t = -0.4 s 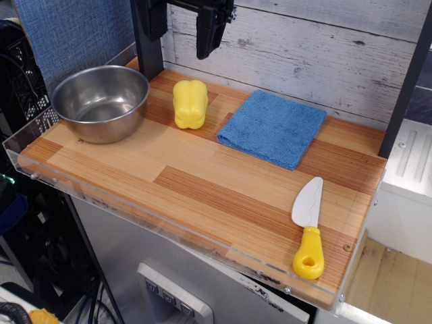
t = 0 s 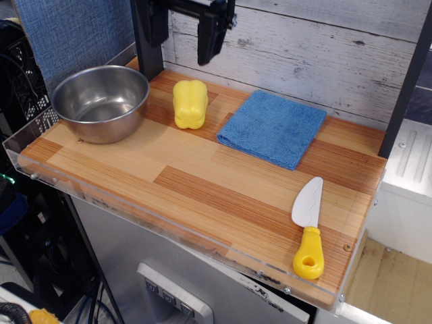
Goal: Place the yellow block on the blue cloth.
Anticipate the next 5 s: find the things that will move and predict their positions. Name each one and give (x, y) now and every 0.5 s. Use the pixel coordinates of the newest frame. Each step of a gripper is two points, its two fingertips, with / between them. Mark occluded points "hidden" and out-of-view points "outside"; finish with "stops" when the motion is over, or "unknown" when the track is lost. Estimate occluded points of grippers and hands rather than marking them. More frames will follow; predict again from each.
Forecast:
yellow toy bell pepper: (190, 104) (190, 104) (190, 104) (190, 104) (188, 105) (186, 105) (184, 105) (203, 88) (222, 72) (257, 100) (245, 118)
black robot gripper: (156, 45)/(203, 64) (153, 62)/(198, 77) (150, 79)/(192, 90) (153, 95)/(193, 105) (156, 103)/(197, 113) (158, 115)/(199, 126) (163, 120)/(198, 128) (182, 103)/(218, 113) (200, 86)/(238, 98) (231, 110)/(267, 127) (221, 119)/(260, 135)

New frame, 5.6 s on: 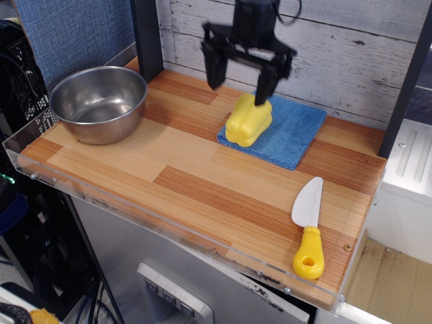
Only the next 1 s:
black robot gripper: (215, 88)/(259, 105) (202, 70)/(250, 88) (187, 61)/(236, 82)

